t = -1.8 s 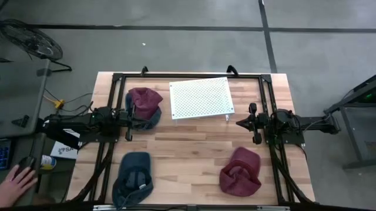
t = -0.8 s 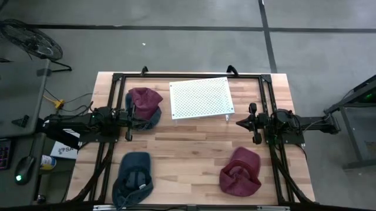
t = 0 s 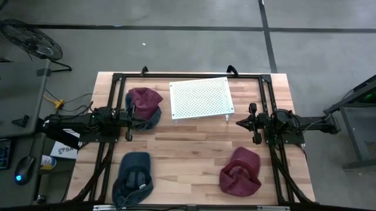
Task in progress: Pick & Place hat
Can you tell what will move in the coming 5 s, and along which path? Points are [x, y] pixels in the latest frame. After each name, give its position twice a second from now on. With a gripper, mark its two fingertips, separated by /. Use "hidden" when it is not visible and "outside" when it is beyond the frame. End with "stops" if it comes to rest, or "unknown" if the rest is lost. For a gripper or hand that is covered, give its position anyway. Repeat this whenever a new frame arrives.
robot's right gripper: [236, 123]/[236, 123] [236, 123]/[236, 123] [236, 123]/[236, 123] [237, 123]/[237, 123] [237, 112]/[237, 112] [243, 109]/[243, 109] [239, 115]/[239, 115] [235, 130]/[235, 130] [233, 142]/[231, 139] [233, 150]/[229, 145] [234, 154]/[231, 149]

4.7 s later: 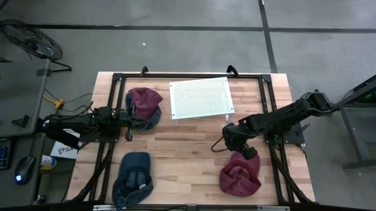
maroon baseball cap: [240, 173] [240, 173] [240, 173] [240, 173] [239, 174] [230, 168] [219, 145] [211, 112] [211, 90] [214, 82] [216, 78]
robot's right gripper: [235, 152]/[231, 147] [235, 155]/[231, 151] [237, 155]/[234, 151] [240, 152]/[237, 149] [241, 152]/[240, 151] [240, 149]/[240, 149] [240, 133]/[240, 133] [237, 108]/[237, 108] [236, 92]/[237, 92] [234, 89]/[234, 88] [237, 77]/[237, 77]

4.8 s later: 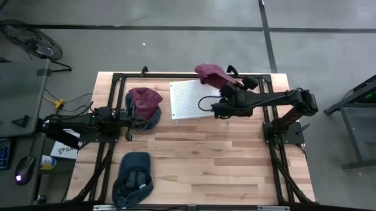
maroon baseball cap: [216, 77] [215, 79] [215, 81] [214, 83] [211, 92] [208, 93] stops
robot's right gripper: [237, 81]/[237, 81] [237, 74]/[237, 74] [236, 78]/[236, 77] [234, 89]/[234, 89] [231, 106]/[230, 105] [220, 115]/[220, 112] [216, 106]/[217, 103] [228, 112]/[228, 108] [232, 128]/[233, 121] [238, 127]/[238, 121] [237, 110]/[237, 106]

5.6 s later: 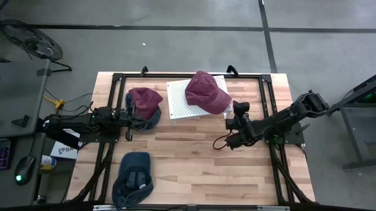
maroon baseball cap: [207, 93] [207, 93] [207, 93] [207, 93] [206, 92] [205, 87] [206, 84] [206, 80] [200, 81] [191, 82] [178, 84]
robot's right gripper: [233, 105]/[233, 101] [228, 107]/[227, 104] [227, 105]/[226, 102] [225, 104]/[224, 103] [223, 102]/[223, 101] [223, 93]/[224, 93] [224, 89]/[224, 89] [224, 89]/[224, 89] [218, 92]/[219, 92] [212, 90]/[212, 89] [199, 87]/[199, 87]

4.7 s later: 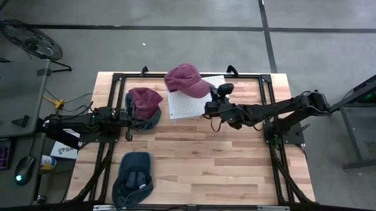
maroon baseball cap: [188, 81] [175, 85] [182, 84] [199, 83] [204, 89] [211, 92] [212, 90] [214, 86] stops
robot's right gripper: [208, 88]/[208, 87] [194, 87]/[194, 87] [209, 83]/[210, 83] [217, 95]/[217, 95] [225, 101]/[225, 101] [232, 103]/[232, 103] [230, 105]/[230, 104] [228, 108]/[228, 106] [228, 108]/[228, 106] [227, 107]/[227, 107] [225, 110]/[225, 110]

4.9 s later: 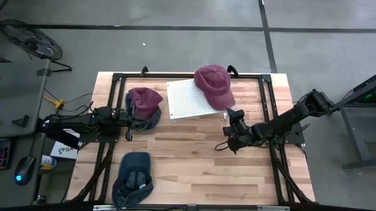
robot's right gripper: [226, 109]/[226, 109] [221, 115]/[221, 115] [226, 112]/[226, 112] [221, 111]/[224, 108] [208, 120]/[209, 114] [210, 165]/[208, 158] [240, 166]/[240, 160] [236, 133]/[237, 129] [230, 119]/[231, 115] [228, 114]/[230, 108] [228, 109]/[229, 104]

